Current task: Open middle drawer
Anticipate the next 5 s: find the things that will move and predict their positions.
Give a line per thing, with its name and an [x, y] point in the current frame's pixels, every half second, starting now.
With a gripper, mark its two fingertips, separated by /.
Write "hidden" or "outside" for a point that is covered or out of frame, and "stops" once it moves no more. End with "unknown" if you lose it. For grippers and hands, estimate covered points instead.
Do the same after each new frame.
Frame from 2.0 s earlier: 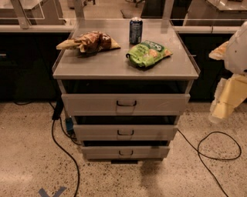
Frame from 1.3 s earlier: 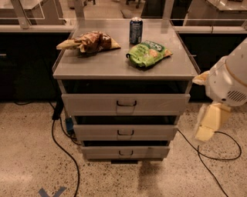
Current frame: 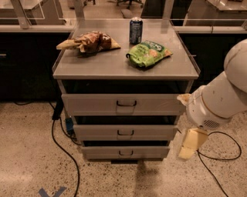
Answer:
robot gripper: [178, 98]/[182, 159] [176, 101]/[181, 159] [174, 104]/[180, 159] [172, 108]/[177, 158] [167, 112]/[172, 159] [162, 117]/[166, 161] [161, 118]/[165, 162] [157, 120]/[161, 162] [153, 122]/[156, 162] [149, 124]/[152, 163] [148, 126]/[147, 164]

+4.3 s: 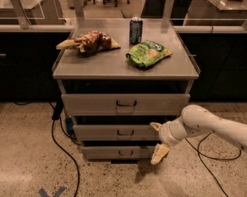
robot gripper: [151, 124]/[154, 163] [148, 125]/[148, 164] [147, 126]/[146, 163] [146, 126]/[144, 162] [145, 126]/[143, 162] [141, 124]/[139, 159] [137, 122]/[136, 156] [138, 121]/[136, 154] [138, 122]/[135, 156] [137, 123]/[134, 158] [137, 127]/[133, 162]

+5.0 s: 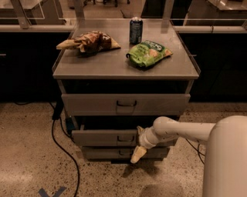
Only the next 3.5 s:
grey drawer with black handle: [126, 130] [126, 135] [126, 137] [125, 140] [125, 144] [126, 148] [126, 150] [126, 150]
robot gripper: [137, 127]/[133, 162] [136, 135]/[130, 171] [135, 138]/[129, 176] [134, 144]/[128, 184] [131, 151]/[125, 192] [128, 158]/[123, 195] [126, 164]/[123, 195] [126, 164]/[123, 195]

